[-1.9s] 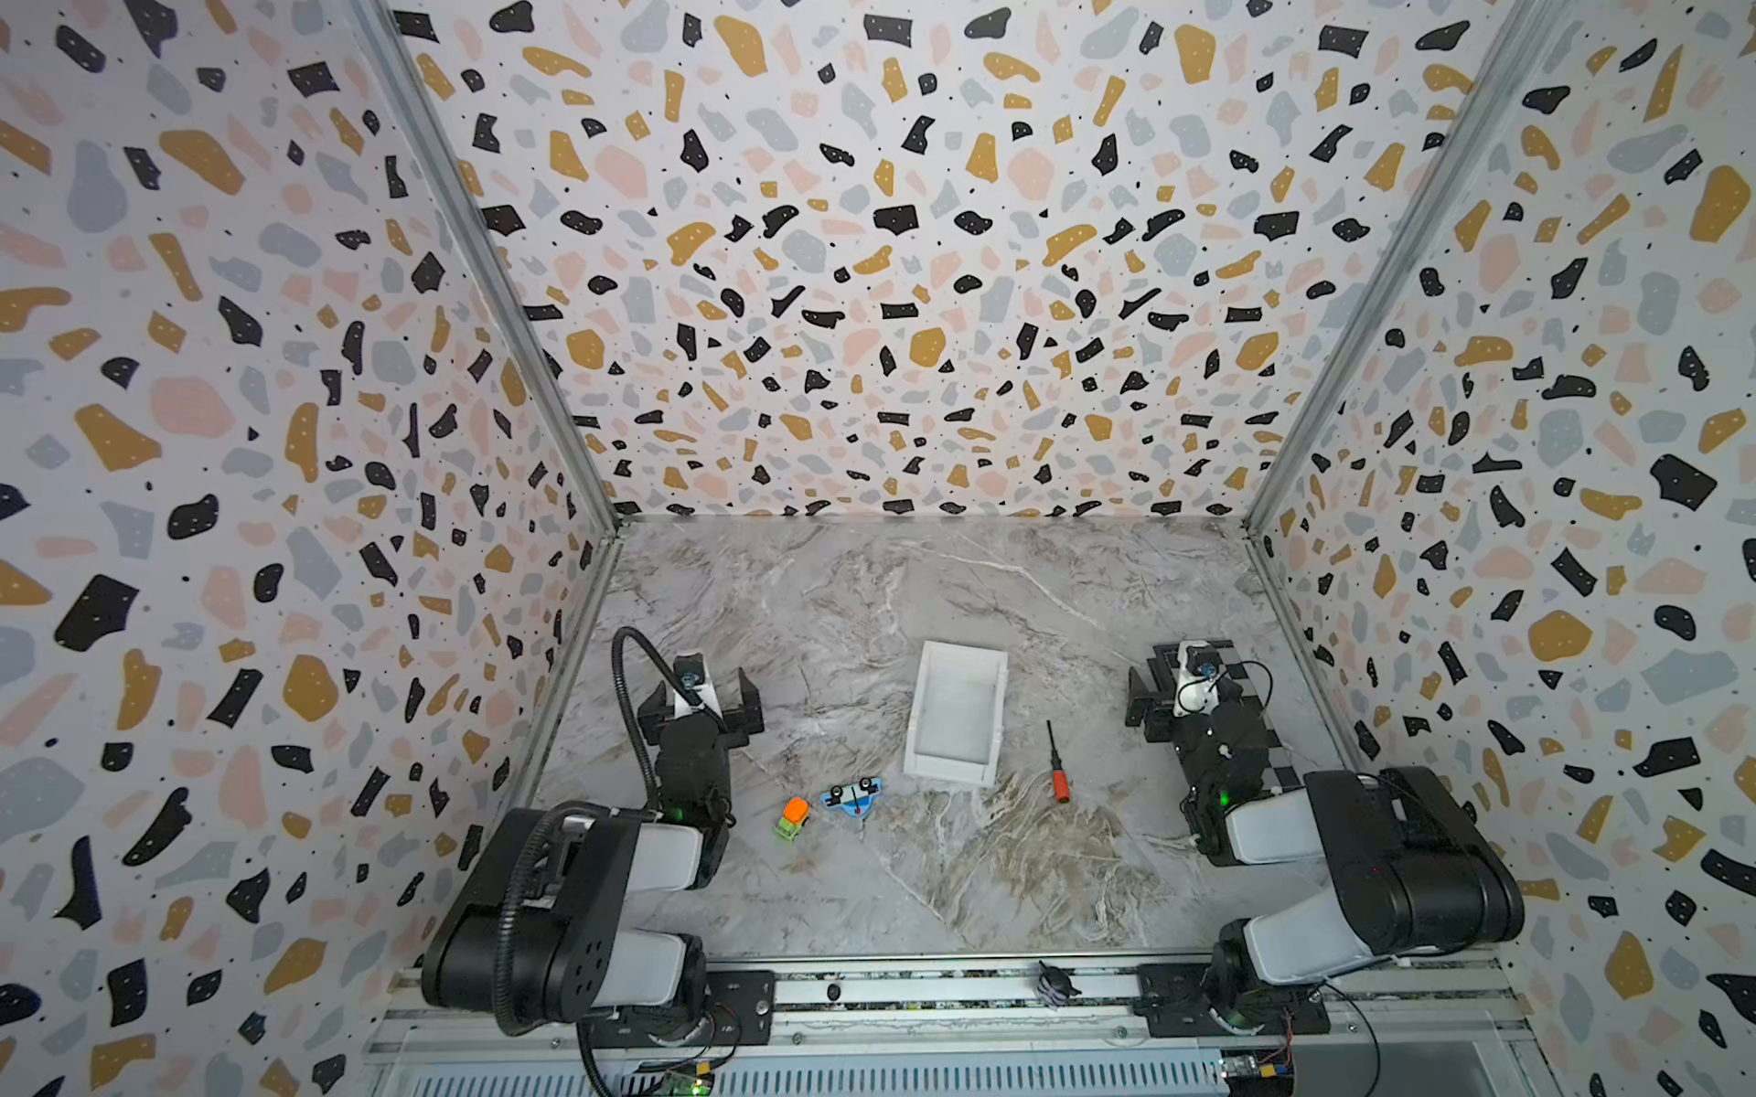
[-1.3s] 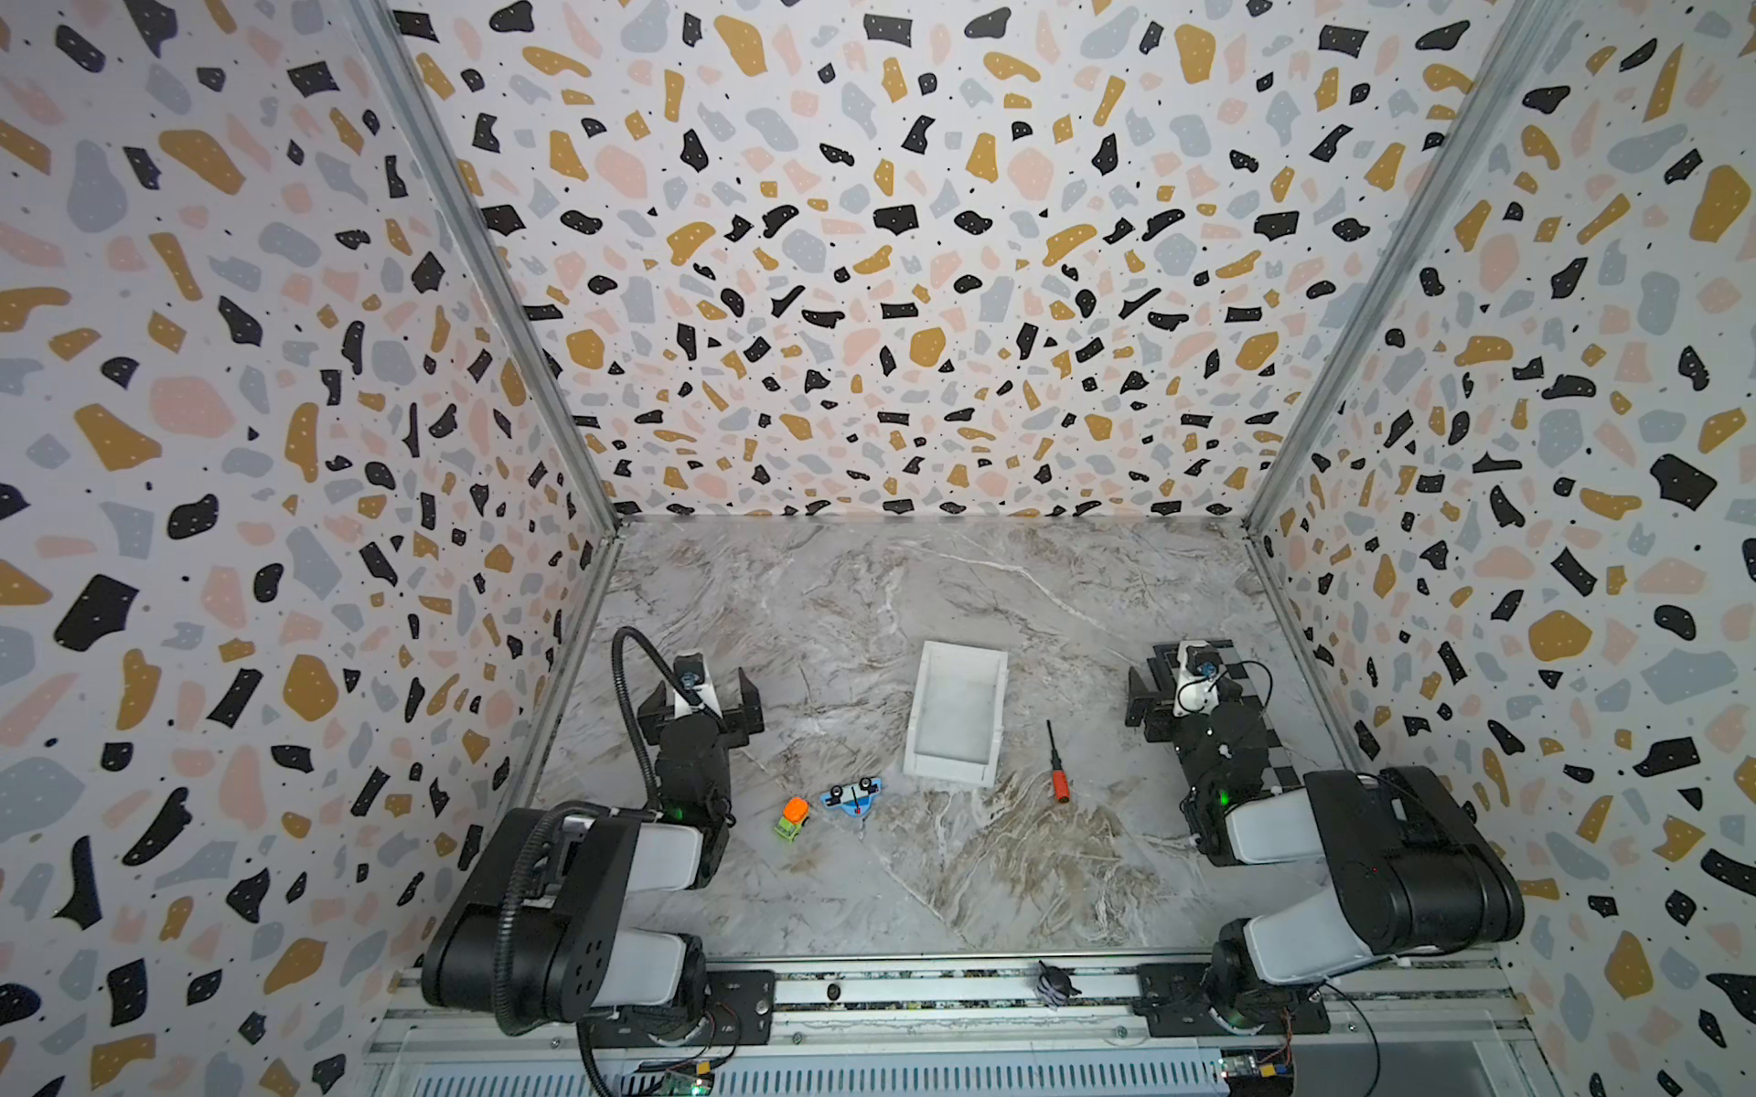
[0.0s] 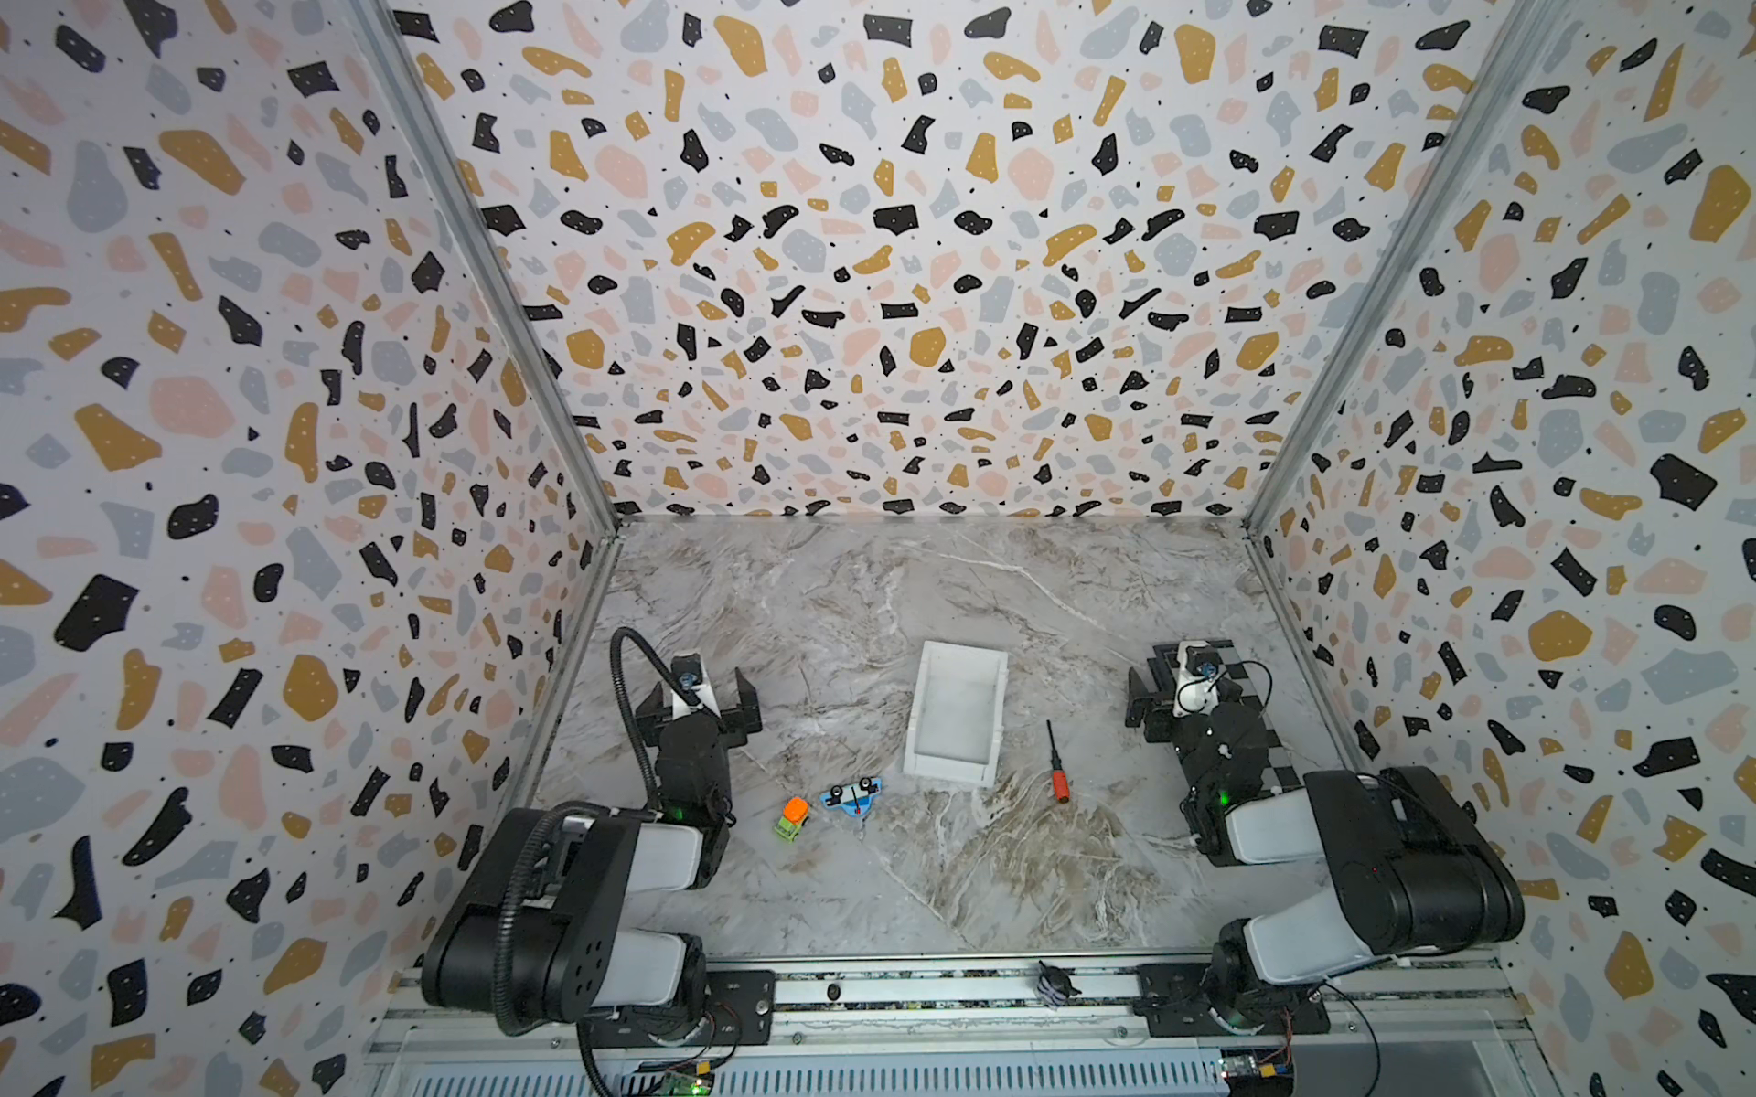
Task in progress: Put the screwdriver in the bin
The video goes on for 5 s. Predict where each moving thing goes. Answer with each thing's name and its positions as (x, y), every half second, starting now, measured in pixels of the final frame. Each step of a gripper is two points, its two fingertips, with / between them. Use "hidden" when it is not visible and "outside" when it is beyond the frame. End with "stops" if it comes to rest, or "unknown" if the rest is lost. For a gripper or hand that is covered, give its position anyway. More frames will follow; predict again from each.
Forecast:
left gripper: (658, 680)/(738, 666) (705, 612)/(757, 602) (752, 543)/(777, 538) (815, 576)/(840, 570) (826, 595)/(848, 601) stops
right gripper: (1131, 669)/(1210, 658) (1126, 647)/(1181, 643) (1122, 625)/(1152, 628) (1064, 677)/(1095, 669) (1013, 768)/(1045, 751) (1024, 774)/(1058, 762) (1036, 781)/(1071, 773) (1043, 785)/(1076, 781) (1045, 788)/(1069, 785) (1048, 782)/(1064, 779) (1025, 736)/(1041, 734)

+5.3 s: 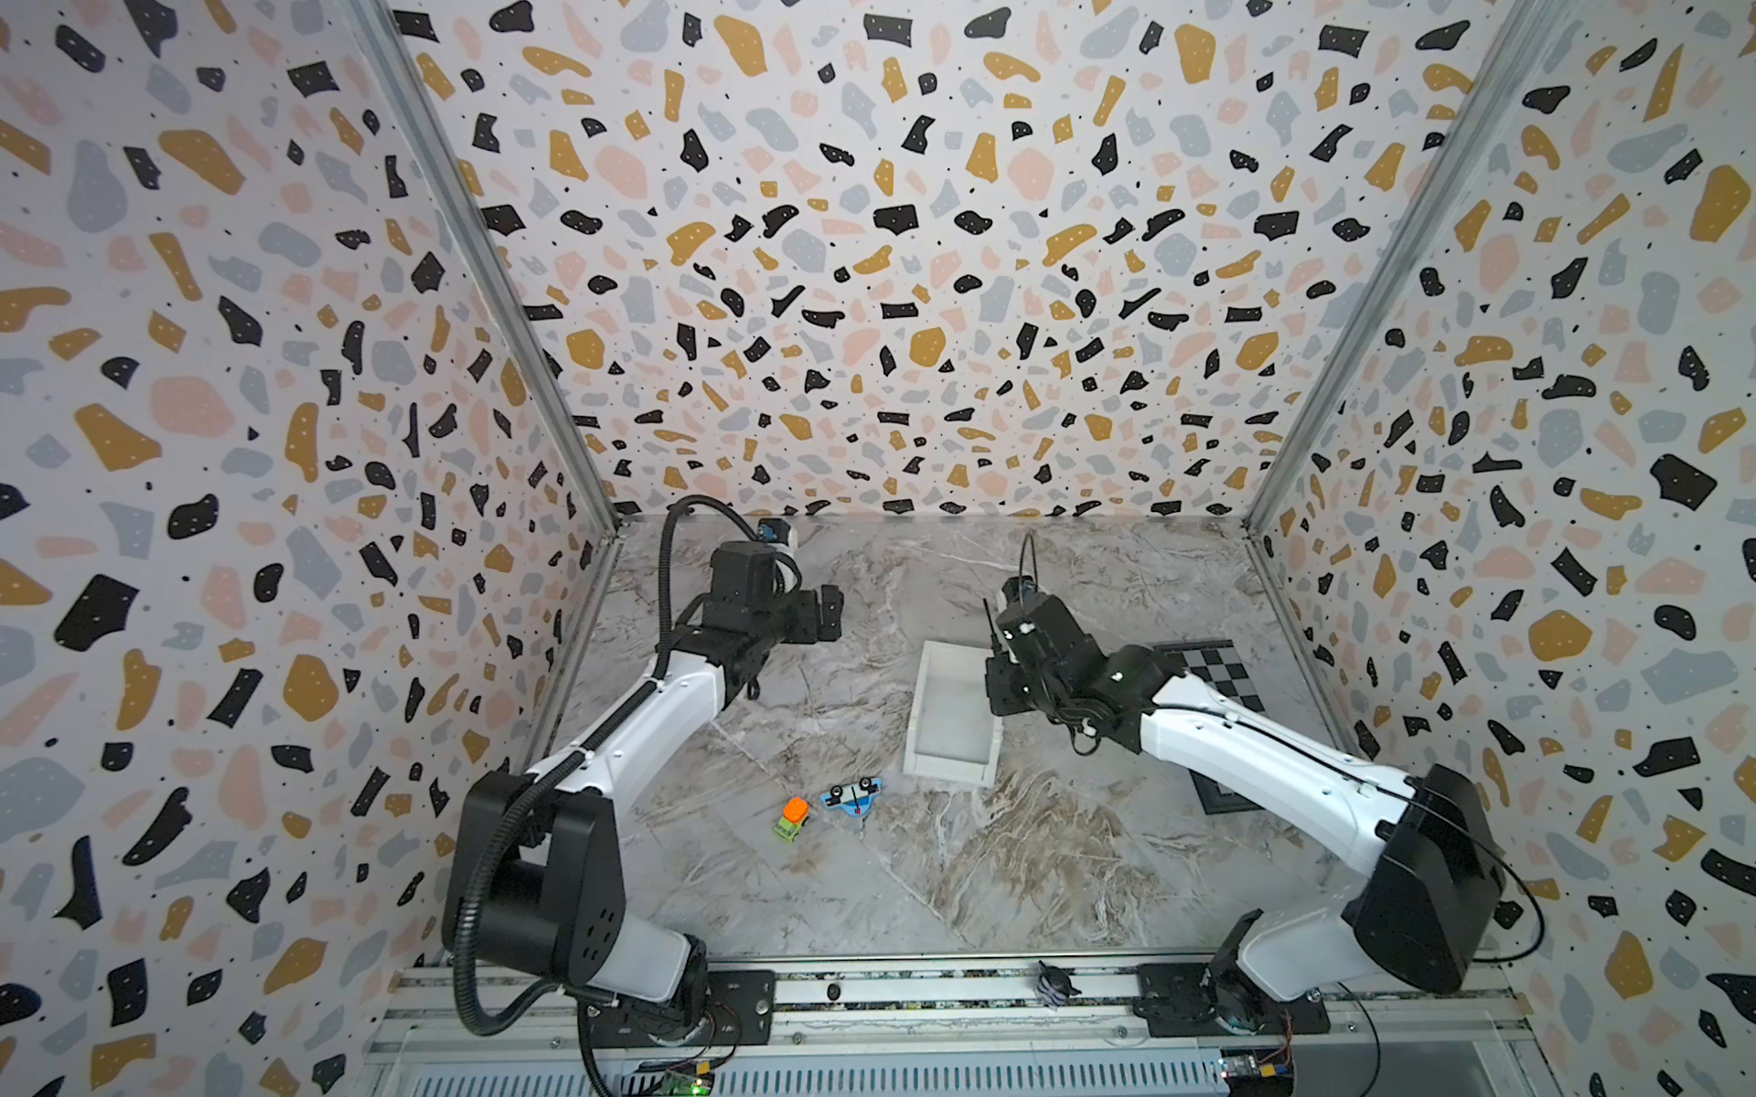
red-handled screwdriver: (996, 647) hidden hidden hidden hidden hidden (925, 721) stops
left gripper: (820, 590)/(840, 592) (817, 588)/(837, 589) (815, 587)/(834, 587) (815, 587)/(834, 587) (815, 587)/(834, 587) (815, 587)/(834, 587) (810, 587)/(832, 585) (805, 592)/(827, 587) (778, 609)/(809, 601) (720, 643)/(772, 629) (662, 677)/(736, 658)
right gripper: (991, 686)/(1007, 683) (960, 712)/(976, 709) (936, 733)/(952, 730) (935, 736)/(951, 733) (929, 738)/(946, 735) (922, 736)/(945, 734) (939, 700)/(969, 695) (988, 680)/(1018, 675) (1036, 672)/(1072, 665) (1076, 672)/(1126, 662) (1115, 672)/(1180, 659)

